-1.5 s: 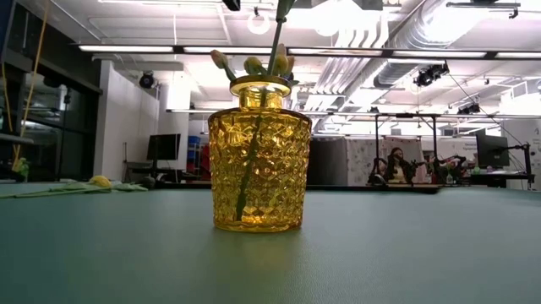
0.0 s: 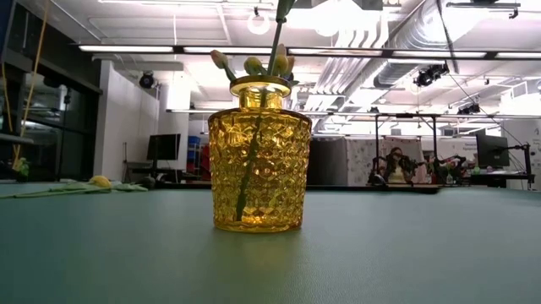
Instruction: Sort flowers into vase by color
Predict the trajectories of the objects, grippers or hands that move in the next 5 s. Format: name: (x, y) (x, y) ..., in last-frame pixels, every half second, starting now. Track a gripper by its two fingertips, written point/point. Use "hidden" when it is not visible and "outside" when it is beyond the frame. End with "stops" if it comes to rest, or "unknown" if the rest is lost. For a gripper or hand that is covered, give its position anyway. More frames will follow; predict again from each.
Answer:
long-stemmed flower: (448, 35) hidden hidden hidden (302, 41) hidden hidden (296, 49) hidden (269, 43) (278, 55)

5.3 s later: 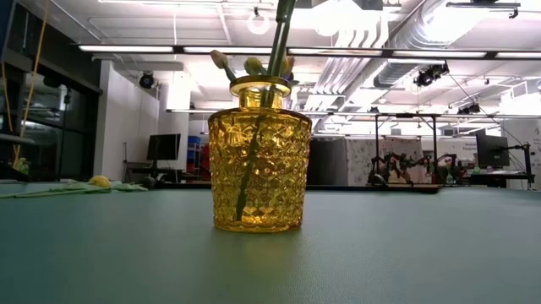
long-stemmed flower: (277, 59) (268, 100) stops
long-stemmed flower with dark bud: (103, 187) (103, 187) (103, 187) (103, 187) (103, 187) (103, 187) (127, 152) (153, 99) (175, 33) hidden (260, 38)
robot's left gripper: outside outside outside (150, 103)/(163, 99) (129, 166)/(143, 167) (114, 185)/(127, 188) (142, 166)/(142, 166) (164, 79)/(165, 79) outside outside outside

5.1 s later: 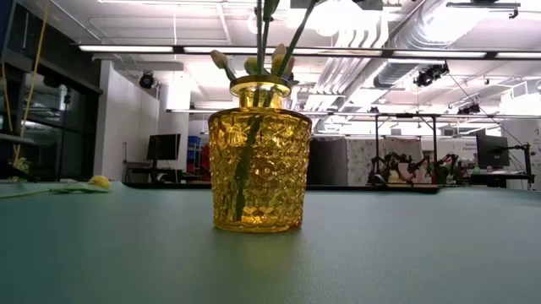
long-stemmed flower with dark bud: (260, 38) (250, 52) (261, 74) (256, 88) (252, 100) stops
yellow tulip: (69, 188) (69, 188) (69, 188) (69, 188) (69, 188) (69, 188) (69, 188) (74, 188) (103, 173) (151, 117) (204, 35)
robot's left gripper: outside outside outside outside outside (96, 124)/(112, 128) (81, 161)/(101, 166) (54, 186)/(78, 190) (88, 190)/(90, 190) (167, 104)/(167, 104) outside

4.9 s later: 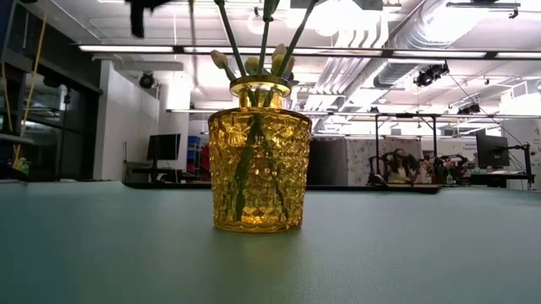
yellow tulip: (194, 38) (244, 25) (259, 32) (263, 49) (257, 62) (247, 67) (240, 68) stops
robot's left gripper: outside outside (262, 15)/(262, 15) (269, 33)/(269, 33) (264, 55)/(269, 41) (225, 44)/(228, 20) (200, 14)/outside (197, 12)/outside (197, 12)/outside (191, 0)/outside outside

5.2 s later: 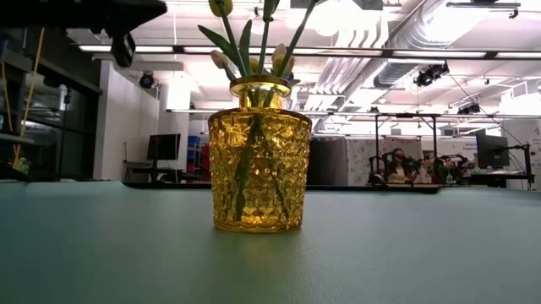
robot's left gripper: (168, 8)/(168, 8) (150, 31)/(150, 31) (144, 42)/(144, 42) (144, 58)/(144, 58) (144, 58)/(144, 58) (138, 67)/(138, 67) (129, 88)/(129, 88) stops
robot's right gripper: outside outside outside outside outside (440, 36)/(440, 36) (432, 92)/(432, 92) (443, 138)/(443, 138) (426, 95)/(426, 95) (420, 73)/(420, 73) (419, 75)/(419, 75)

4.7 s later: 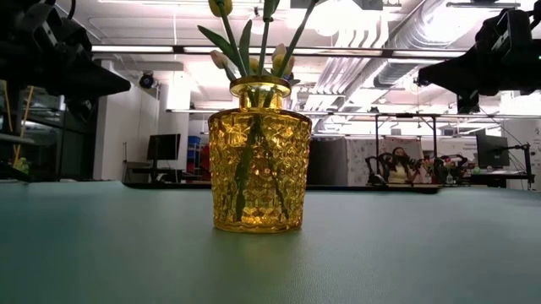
robot's left gripper: (129, 88)/(129, 88) (129, 88)/(129, 88) (137, 67)/(137, 67) stops

